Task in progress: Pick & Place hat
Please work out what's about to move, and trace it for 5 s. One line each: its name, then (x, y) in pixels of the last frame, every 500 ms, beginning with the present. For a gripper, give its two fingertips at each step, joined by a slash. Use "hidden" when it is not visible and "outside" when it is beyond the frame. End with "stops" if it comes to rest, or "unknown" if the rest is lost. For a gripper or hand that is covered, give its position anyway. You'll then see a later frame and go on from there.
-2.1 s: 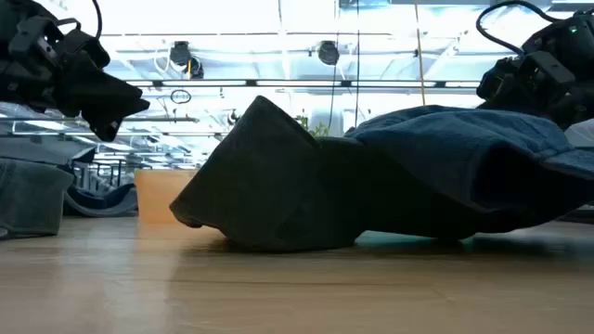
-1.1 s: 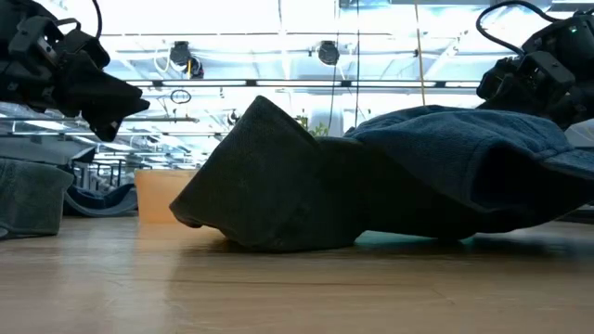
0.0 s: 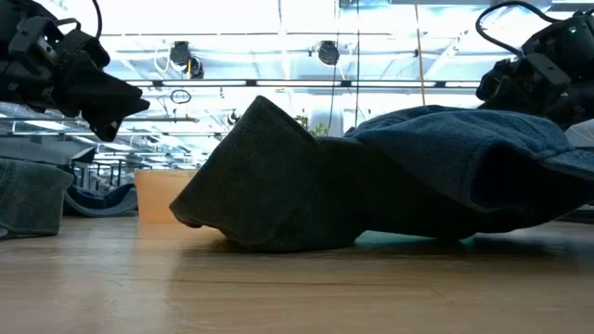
robot's right gripper: (461, 138)/(452, 161) (461, 134)/(452, 163) (448, 93)/(437, 128) (438, 32)/(430, 71) outside/(428, 36) outside/(424, 12) outside outside outside (394, 38)/(415, 36) (409, 74)/(434, 73)

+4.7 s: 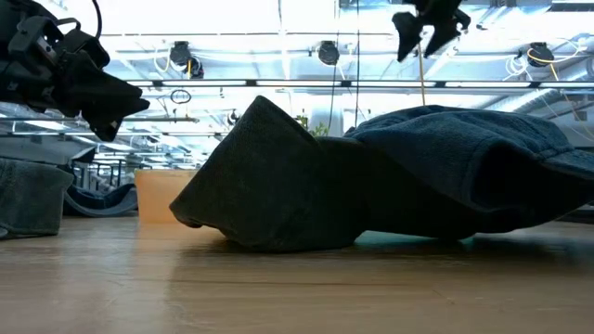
robot's right gripper: (401, 58)/(425, 54) (413, 83)/(437, 85) (433, 101)/(454, 104) (444, 108)/(464, 111) (424, 108)/(442, 115) (436, 136)/(449, 139) (439, 158)/(451, 158) (447, 183)/(457, 178) (460, 191)/(462, 182) (461, 188)/(462, 184) (461, 185)/(461, 185)

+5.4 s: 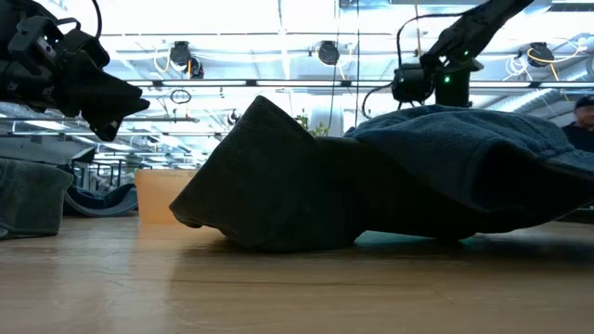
olive green baseball cap: hidden hidden (353, 56) (315, 19) (293, 1) hidden hidden hidden hidden hidden hidden
robot's left gripper: (150, 107)/(142, 96) (150, 107)/(142, 96) (150, 107)/(142, 95) (150, 107)/(142, 95) (150, 107)/(142, 95) (153, 88)/(145, 75) (153, 52)/(144, 34) outside outside outside outside
robot's right gripper: (449, 164)/(449, 164) (418, 115)/(418, 115) (368, 60)/(368, 60) (335, 4)/(335, 4) outside outside outside outside outside outside outside

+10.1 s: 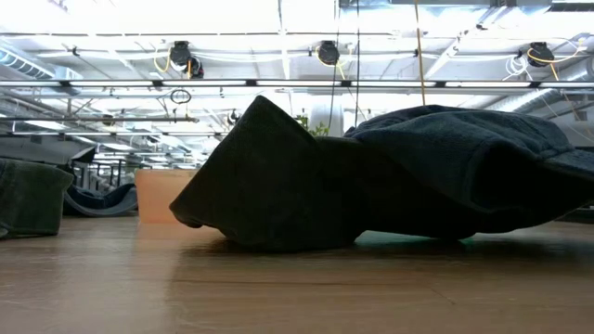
olive green baseball cap: hidden hidden hidden hidden (447, 0) (423, 31) (403, 62) (388, 93) (383, 123) (382, 150) hidden
robot's right gripper: outside outside outside outside outside outside (388, 3)/(388, 3) (378, 40)/(378, 40) (382, 67)/(382, 67) (366, 107)/(366, 107) (366, 150)/(366, 150)

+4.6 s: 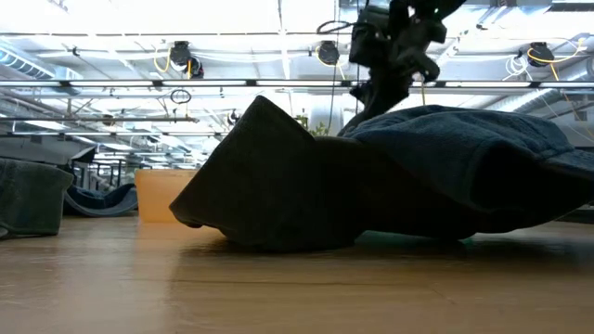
robot's right gripper: (367, 115)/(367, 115) (368, 157)/(368, 157) (374, 178)/(372, 178) (368, 166)/(363, 165) (364, 146)/(357, 146) (365, 115)/(362, 114) (363, 56)/(364, 60) (366, 26)/(371, 37) (356, 120)/(364, 124) (366, 152)/(378, 161) (365, 148)/(376, 159)

